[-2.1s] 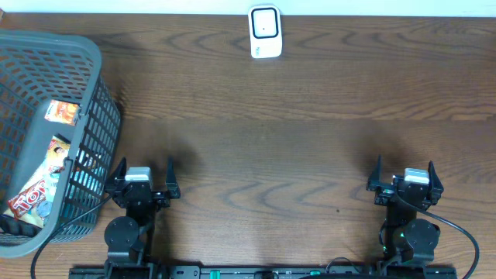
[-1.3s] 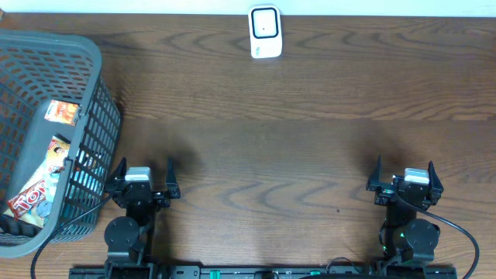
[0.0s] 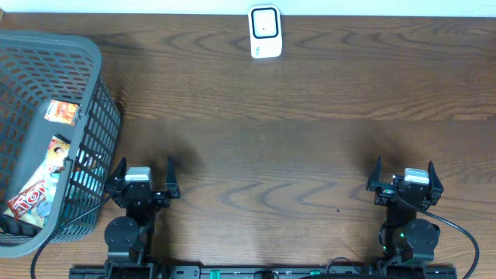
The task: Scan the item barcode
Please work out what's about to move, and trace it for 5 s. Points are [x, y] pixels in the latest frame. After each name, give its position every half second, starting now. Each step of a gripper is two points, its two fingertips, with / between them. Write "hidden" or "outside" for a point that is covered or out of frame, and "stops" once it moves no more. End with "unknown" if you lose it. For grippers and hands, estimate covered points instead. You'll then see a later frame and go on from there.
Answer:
robot's left gripper: [126, 159]/[168, 159] [126, 159]/[168, 159] [126, 159]/[168, 158] [132, 161]/[172, 160] [131, 129]/[175, 132] [134, 113]/[176, 110] [138, 126]/[178, 120] [138, 127]/[178, 121] [138, 127]/[178, 121] [118, 91]/[164, 86] outside/[20, 97]

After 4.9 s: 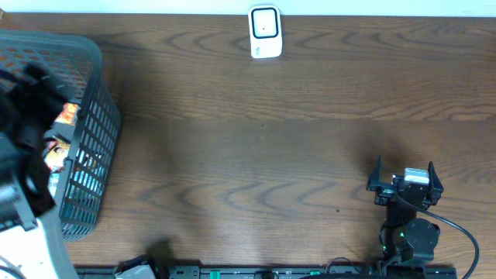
red candy bar: hidden [33, 195] [33, 195] hidden [36, 179] [9, 122] [197, 99] [235, 121] [238, 126] [235, 126] [230, 123]
robot's left gripper: [11, 112]/[48, 72] outside/[1, 149] [27, 208]/[30, 171] [40, 209]/[40, 190] [13, 187]/[13, 185] outside [198, 82]/[200, 81] [234, 105]/[236, 105] [236, 116]/[237, 116] [230, 114]/[234, 113] [214, 125]/[245, 118]

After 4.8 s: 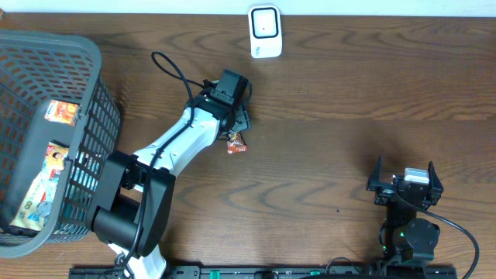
light teal wipes packet: [67, 184] [67, 184] hidden [67, 184] [67, 184] [67, 184] hidden [43, 102] [145, 102] [235, 118] [250, 137]
robot's left gripper: [216, 124]/[241, 118] [215, 114]/[250, 108] [124, 87]/[166, 71] [39, 132]/[75, 99] [14, 170]/[32, 127] [52, 196]/[62, 158] [65, 183]/[66, 180] [2, 136]/[3, 133] [157, 91]/[159, 89] [244, 108]/[246, 107] [241, 132]/[246, 131]

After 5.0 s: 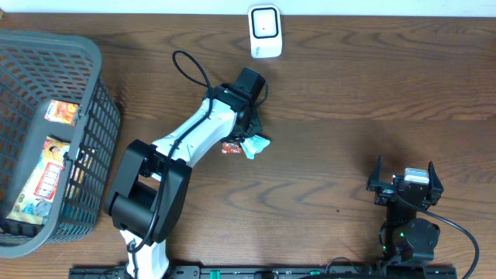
robot's left gripper: [241, 132]/[246, 131] [227, 113]/[262, 103] [134, 109]/[178, 90] [114, 112]/[158, 89] [88, 82]/[134, 55] outside/[13, 91] [13, 204]/[8, 155] [45, 200]/[30, 161] [53, 209]/[37, 173] [53, 221]/[35, 187] [66, 232]/[51, 200]

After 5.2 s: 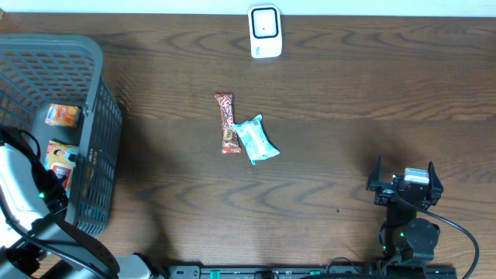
blue mouthwash bottle: hidden hidden [66, 190] [64, 156] [81, 111] [164, 112] [246, 112] [296, 132] [306, 145] [316, 149] [316, 149]
robot's left gripper: [71, 234]/[55, 204] [67, 229]/[59, 212] [55, 204]/[51, 193] [65, 165]/[61, 152] [2, 111]/outside [75, 95]/[73, 82] [221, 89]/[229, 80] [290, 124]/[301, 120] [285, 134]/[305, 130] [272, 130]/[297, 126] [223, 68]/[265, 69]

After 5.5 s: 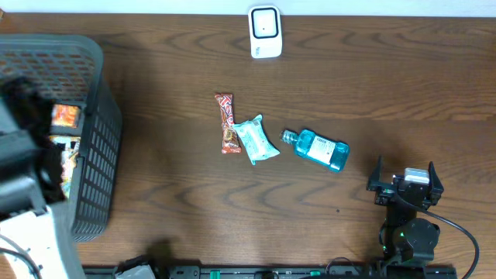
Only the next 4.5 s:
red candy bar: [228, 124] [228, 124] [228, 124] [228, 124] [228, 124] [228, 124] [228, 124] hidden [227, 122] [226, 112]
large yellow printed bag: [51, 176] [51, 176] [51, 176] [48, 172] [38, 159] [20, 119] [111, 117] [246, 140] [255, 155] [265, 149]
robot's left gripper: [3, 160]/[16, 109] [24, 188]/[1, 150] [62, 192]/[33, 170] [61, 193]/[42, 182] [47, 184]/[45, 182] outside [124, 107]/[125, 104] [242, 139]/[245, 138] [239, 165]/[241, 163] [258, 148]/[260, 145]

